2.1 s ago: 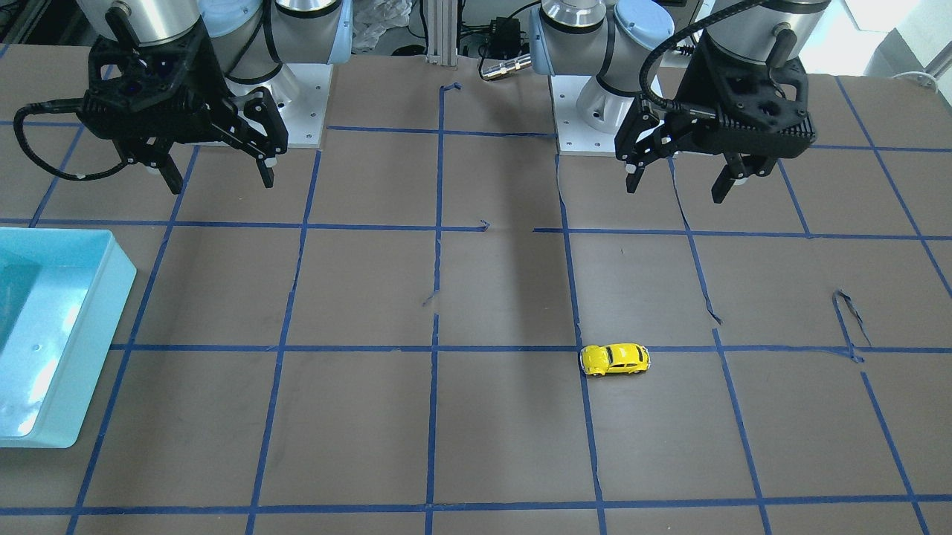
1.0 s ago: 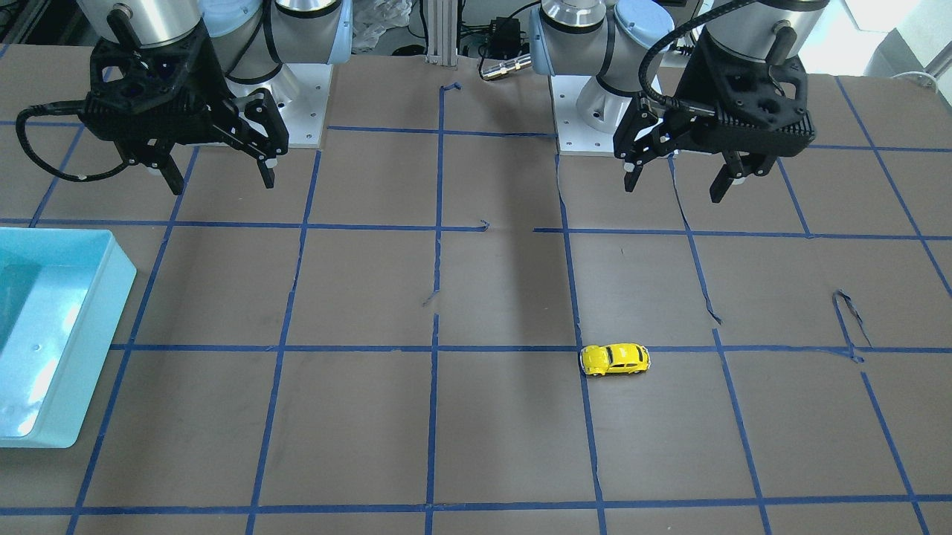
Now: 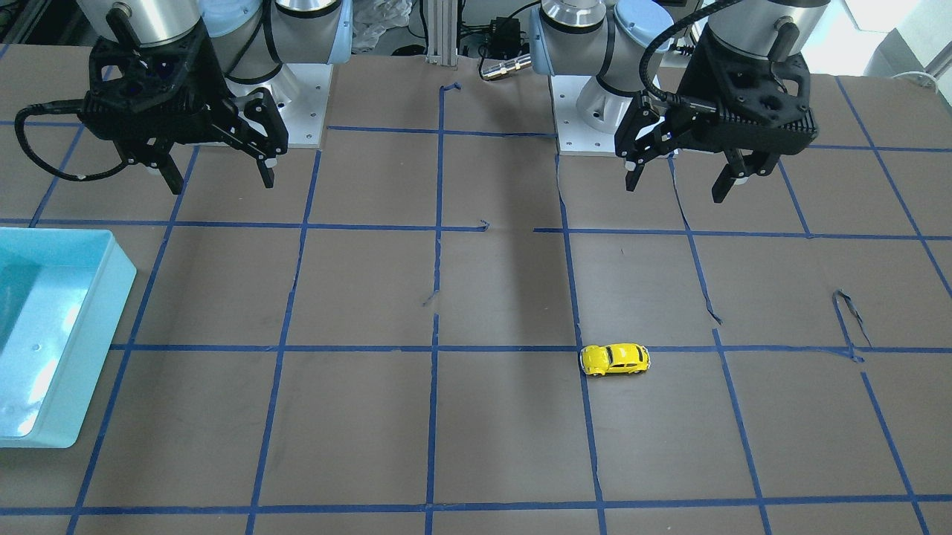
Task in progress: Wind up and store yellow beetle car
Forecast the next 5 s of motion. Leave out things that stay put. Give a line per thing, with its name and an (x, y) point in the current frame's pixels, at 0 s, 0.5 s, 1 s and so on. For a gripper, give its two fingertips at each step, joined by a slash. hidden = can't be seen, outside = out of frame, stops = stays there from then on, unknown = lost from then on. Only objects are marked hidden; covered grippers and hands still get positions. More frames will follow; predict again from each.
robot's left gripper: (711, 197)/(632, 187) (712, 197)/(633, 187) (712, 197)/(633, 186) (712, 197)/(633, 187) (712, 206)/(633, 196) (713, 227)/(634, 215) (694, 262)/(621, 243) (662, 311)/(601, 280) (641, 340)/(597, 296) (636, 364)/(609, 312) (631, 371)/(614, 319)

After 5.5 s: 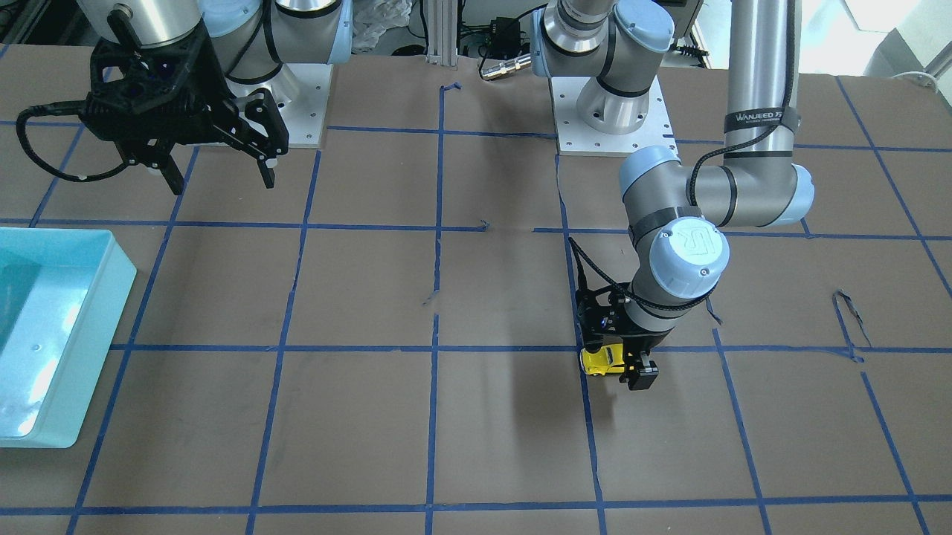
yellow beetle toy car: (614, 360) (614, 360) (622, 359) (634, 359) (648, 358) (681, 357) (715, 353) (685, 353) (619, 353) (530, 354) (444, 354)
robot's left gripper: (625, 377)/(613, 326) (621, 375)/(611, 327) (617, 373)/(608, 330) (621, 366)/(616, 342) (647, 366)/(640, 343) (679, 365)/(673, 342) (714, 362)/(708, 339) (748, 368)/(737, 331) stops

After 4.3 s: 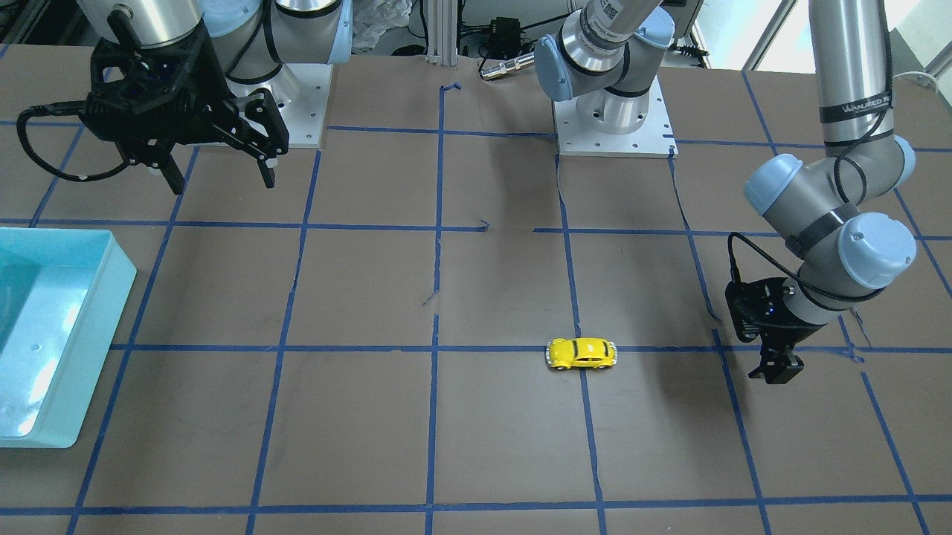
yellow beetle toy car: (582, 354) (462, 354) (435, 354) (419, 354) (414, 354) (414, 354) (414, 354) (414, 353) (414, 352) (414, 351) (384, 347)
robot's left gripper: (753, 374)/(738, 325) (751, 374)/(736, 325) (741, 373)/(724, 322) (706, 335)/(677, 278) (673, 278)/(627, 224) (663, 226)/(600, 185) (656, 196)/(583, 172) (665, 191)/(591, 179) stops
robot's right gripper: (268, 183)/(185, 189) (268, 183)/(185, 189) (268, 183)/(185, 189) (269, 186)/(186, 192) (317, 228)/(244, 243) (400, 291)/(338, 314) (431, 309)/(385, 347) (423, 317)/(405, 366) (421, 321)/(416, 370) (421, 334)/(419, 359) (418, 335)/(415, 359)

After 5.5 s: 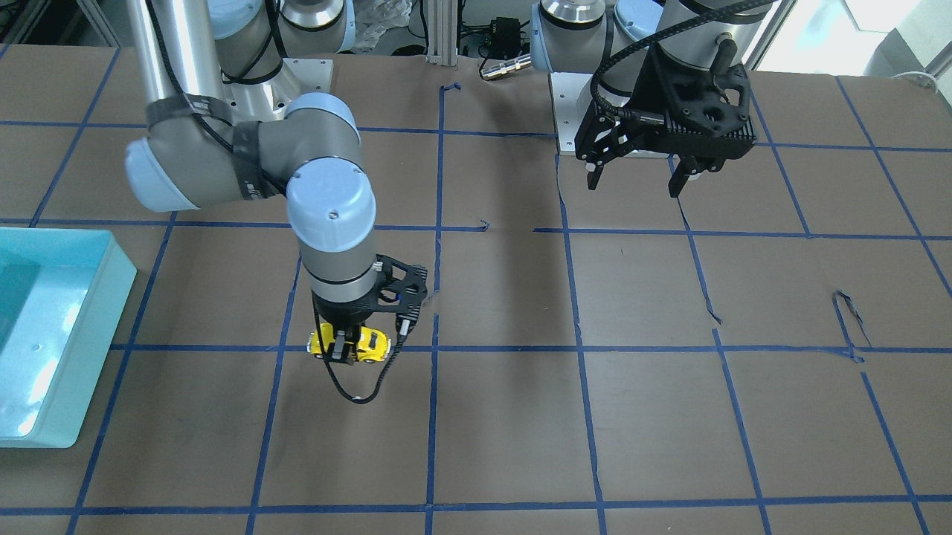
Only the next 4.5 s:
yellow beetle toy car: (350, 343) (196, 327) (125, 321) (64, 316) (30, 314) (36, 315) stops
robot's right gripper: (356, 328)/(349, 354) (207, 311)/(194, 340) (72, 294)/(59, 323) (25, 295)/(15, 322) (41, 305)/(31, 330) (26, 294)/(5, 334) (22, 265)/outside (111, 215)/(44, 263) (253, 177)/(173, 200) (297, 168)/(217, 172)

